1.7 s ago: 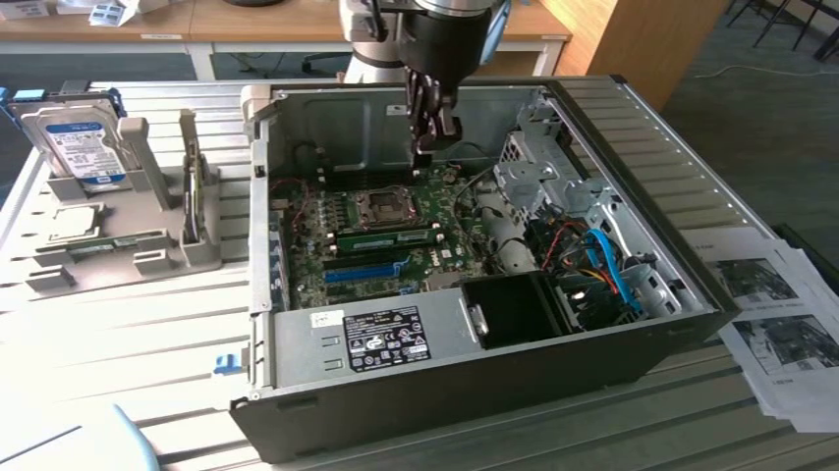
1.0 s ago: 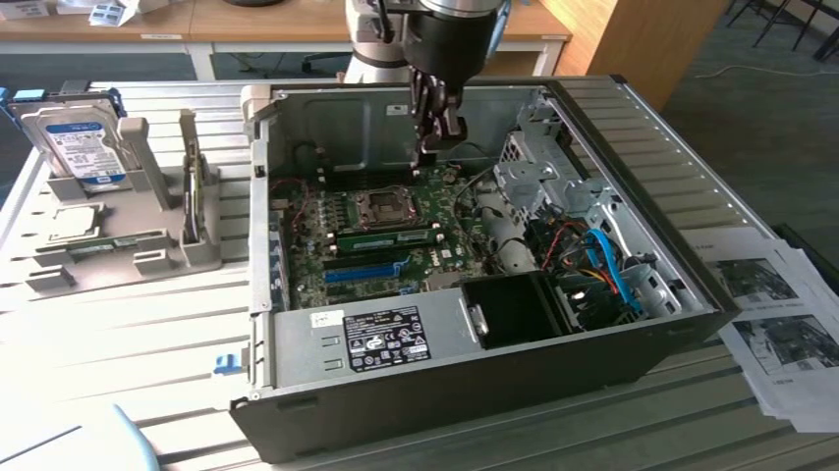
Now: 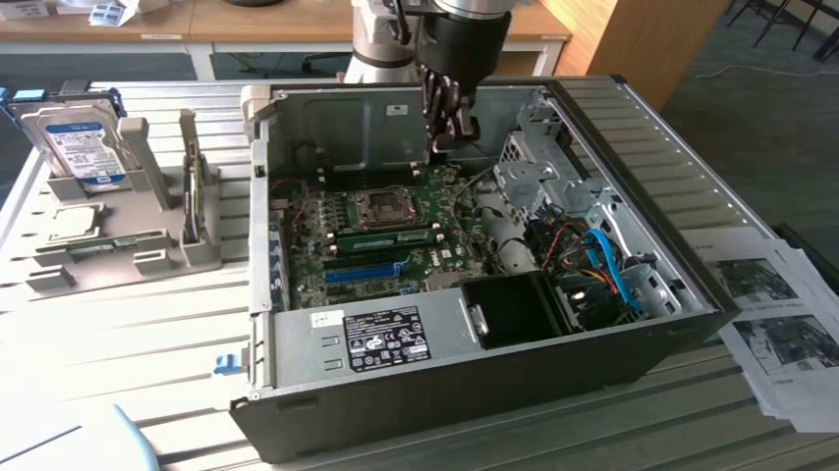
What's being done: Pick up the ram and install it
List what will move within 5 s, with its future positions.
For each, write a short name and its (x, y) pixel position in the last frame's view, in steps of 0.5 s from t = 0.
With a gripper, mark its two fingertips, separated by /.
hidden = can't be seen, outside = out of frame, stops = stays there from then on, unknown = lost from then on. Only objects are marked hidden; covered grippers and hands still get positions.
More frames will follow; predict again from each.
black robot gripper: (438, 164)/(437, 158) (443, 163)/(442, 157) (446, 162)/(445, 157) (447, 162)/(446, 157) (447, 164)/(446, 159) (447, 167)/(445, 162) (446, 171)/(445, 166) (445, 174)/(444, 168) (444, 176)/(443, 171) stops

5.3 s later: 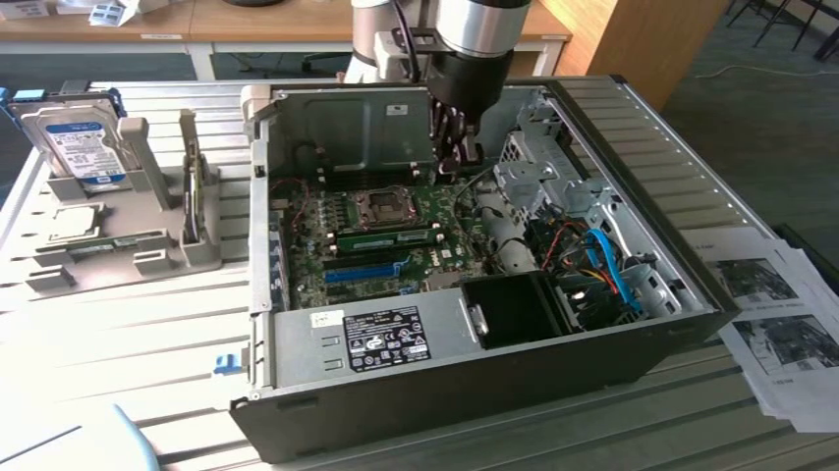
black robot gripper: (443, 183)/(442, 178) (442, 186)/(441, 181) (441, 190)/(440, 184) (440, 193)/(439, 188) (439, 196)/(438, 191) (439, 200)/(438, 194) (439, 203)/(438, 198) (439, 207)/(437, 202) (438, 211)/(436, 206) stops

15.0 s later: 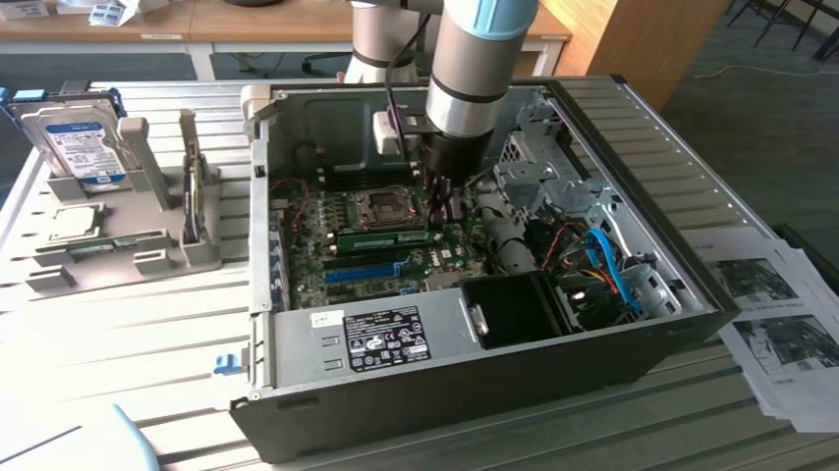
black robot gripper: (435, 232)/(434, 226) (436, 228)/(434, 223) (436, 224)/(435, 219) (437, 222)/(436, 217) (438, 221)/(437, 216) (438, 221)/(437, 216) (436, 221)/(435, 216) (433, 221)/(431, 216) (426, 222)/(425, 217) (419, 223)/(417, 218) (411, 224)/(409, 219)

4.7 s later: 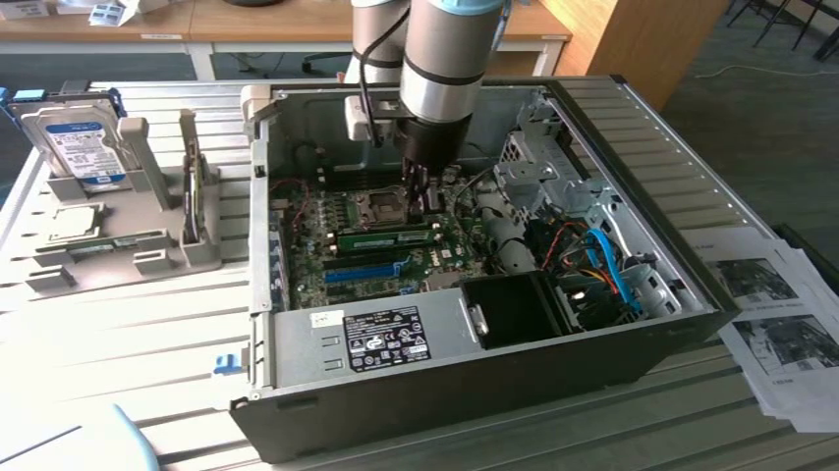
black robot gripper: (416, 224)/(414, 218) (407, 225)/(406, 219) (399, 225)/(398, 220) (390, 226)/(390, 220) (382, 226)/(382, 221) (376, 227)/(376, 221) (371, 228)/(371, 222) stops

